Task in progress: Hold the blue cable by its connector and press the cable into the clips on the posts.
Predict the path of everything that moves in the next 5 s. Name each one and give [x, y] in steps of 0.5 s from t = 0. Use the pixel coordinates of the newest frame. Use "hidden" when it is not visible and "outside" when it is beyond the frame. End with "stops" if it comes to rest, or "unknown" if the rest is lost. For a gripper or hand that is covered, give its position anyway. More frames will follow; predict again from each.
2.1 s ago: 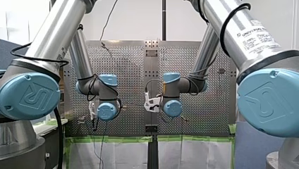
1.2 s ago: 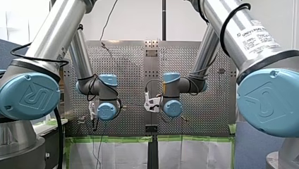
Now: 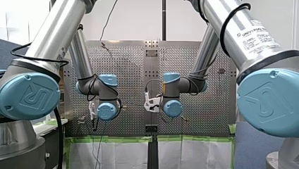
blue cable: [107, 120] [107, 120] [107, 120] [107, 120] [107, 120] [107, 120] [107, 120] [106, 121] [103, 125] [102, 127] [100, 120]
robot's left gripper: [118, 103] [118, 103] [118, 103] [118, 103] [118, 103] [118, 103] [118, 103] [117, 105] [113, 114] [112, 112] [110, 105]
robot's right gripper: [159, 100] [159, 100] [159, 100] [159, 100] [159, 100] [159, 100] [159, 100] [159, 101] [163, 115] [164, 127] [159, 117]

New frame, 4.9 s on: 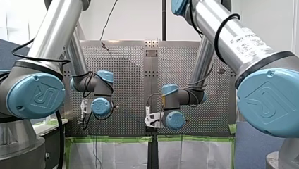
blue cable: [100, 121] [100, 112] [100, 106] [101, 98] [100, 90] [99, 87] [95, 85] [91, 85] [86, 85] [82, 84] [80, 83]
robot's left gripper: [110, 106] [111, 95] [110, 86] [111, 76] [110, 60] [107, 53] [103, 47] [99, 47] [94, 47] [87, 46] [83, 47]
robot's right gripper: [160, 120] [154, 104] [152, 85] [150, 64] [150, 39] [146, 41] [144, 41] [140, 40] [139, 40] [141, 41] [144, 41]

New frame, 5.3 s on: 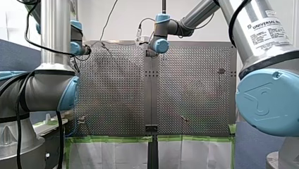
blue cable: [78, 83] [78, 83] [77, 84] [77, 83] [78, 83] [79, 82] [80, 80] [81, 79] [82, 80] [84, 82] [88, 83]
robot's left gripper: [88, 49] [88, 52] [86, 53] [88, 54] [89, 53] [91, 49] [92, 50] [93, 54] [92, 53] [94, 56] [94, 52]
robot's right gripper: [145, 42] [145, 41] [140, 40] [141, 41] [144, 40] [148, 40] [154, 46] [156, 43] [156, 44] stops

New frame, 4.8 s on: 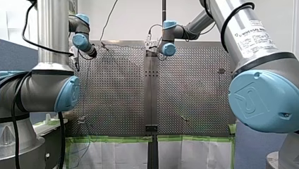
blue cable: [86, 83] [90, 84] [95, 85] stops
robot's left gripper: [94, 54] [99, 48] [101, 47] [100, 40] [101, 45] [101, 45] [103, 45] [108, 45] stops

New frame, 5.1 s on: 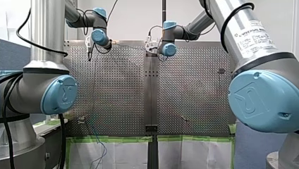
blue cable: [93, 84] [90, 83] [89, 78] [90, 72] [92, 67] [96, 67] [102, 69] [108, 72] [112, 76] [116, 79] [119, 81]
robot's left gripper: [109, 45] [108, 46] [111, 50] [119, 63] [126, 76] [132, 87] [136, 95] [139, 104] [146, 112] [152, 119] [156, 125]
robot's right gripper: [155, 48] [155, 48] [157, 55] [162, 61] [164, 68] [172, 83] [176, 101] [184, 117] [195, 125] [202, 122] [211, 126]

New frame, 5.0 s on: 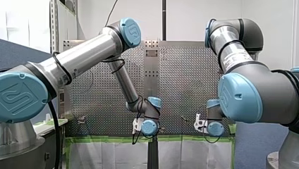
blue cable: [119, 81] [121, 83] [124, 83] [125, 82] stops
robot's left gripper: [156, 125] [158, 132] [162, 127] [165, 119] [163, 115] [165, 119] [164, 122] [167, 117] [167, 116] [166, 118] [164, 116]
robot's right gripper: [211, 126] [216, 121] [219, 120] [221, 121] [222, 118] [222, 120] [223, 121] [224, 116] [223, 113] [221, 112] [220, 115]

